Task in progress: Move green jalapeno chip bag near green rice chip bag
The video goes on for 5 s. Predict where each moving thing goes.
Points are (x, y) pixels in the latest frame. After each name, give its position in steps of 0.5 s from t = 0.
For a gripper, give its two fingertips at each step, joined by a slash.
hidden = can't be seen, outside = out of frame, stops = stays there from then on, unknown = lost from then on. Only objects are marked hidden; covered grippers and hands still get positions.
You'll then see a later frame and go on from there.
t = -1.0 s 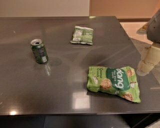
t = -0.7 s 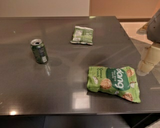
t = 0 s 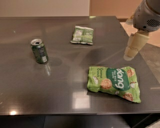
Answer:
robot gripper with beige fingers: (128, 59)/(127, 51) (116, 48)/(116, 40) (106, 39)/(106, 33) (100, 39)/(100, 32) (97, 40)/(98, 34) (95, 42)/(95, 36) (90, 44)/(91, 37) (86, 44)/(88, 37) (85, 45)/(86, 37) (86, 44)/(87, 38) (87, 43)/(87, 39)

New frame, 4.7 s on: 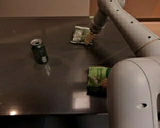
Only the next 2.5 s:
small green jalapeno chip bag: (82, 35) (82, 37) (82, 38) (85, 42) (91, 46) (96, 49)
robot gripper with beige fingers: (86, 44)/(87, 39) (87, 43)/(87, 39) (88, 41)/(88, 39) (92, 45)/(92, 42) (100, 49)/(100, 47) (106, 52)/(106, 50)

